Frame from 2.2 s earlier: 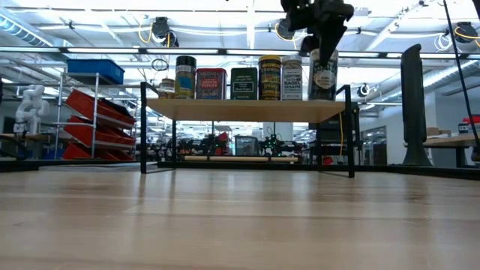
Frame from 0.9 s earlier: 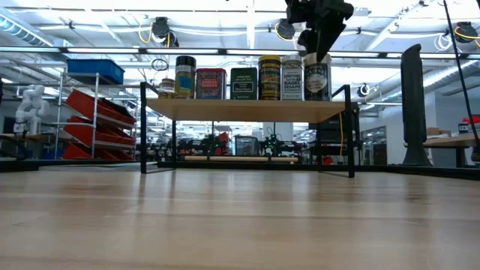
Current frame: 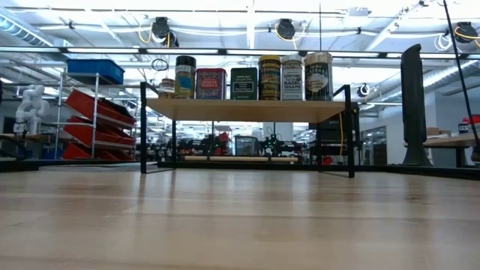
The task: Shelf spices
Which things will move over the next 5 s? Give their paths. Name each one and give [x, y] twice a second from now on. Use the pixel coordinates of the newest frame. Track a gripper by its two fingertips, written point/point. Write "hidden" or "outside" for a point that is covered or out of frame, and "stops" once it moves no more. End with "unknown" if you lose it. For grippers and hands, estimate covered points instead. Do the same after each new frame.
robot's left gripper: outside outside outside outside [146, 1]/[146, 1] [150, 27]/[149, 27] [140, 41]/[140, 41] [141, 45]/[141, 44] [136, 62]/[136, 62] [124, 54]/[124, 54] [120, 56]/[120, 56]
robot's right gripper: outside outside outside outside [415, 7]/[415, 7] [410, 25]/[410, 25] [396, 50]/[396, 50] [390, 59]/[390, 59] [387, 60]/[387, 60] [400, 41]/[400, 41] [396, 44]/[396, 44]

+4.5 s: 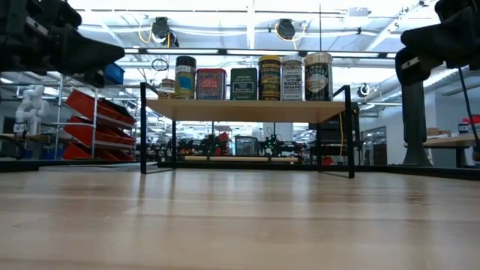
robot's left gripper: [124, 54]/[124, 54] [120, 56]/[120, 56] [119, 62]/[119, 62] [119, 62]/[119, 62] [119, 62]/[119, 62] [120, 64]/[119, 64] [115, 61]/[115, 61] stops
robot's right gripper: [400, 41]/[400, 41] [396, 44]/[396, 44] [399, 53]/[399, 53] [399, 52]/[399, 52] [391, 58]/[391, 58] [387, 60]/[387, 60] [388, 59]/[388, 59] [388, 63]/[388, 63] [389, 59]/[389, 59] [387, 57]/[387, 57] [382, 60]/[382, 60]

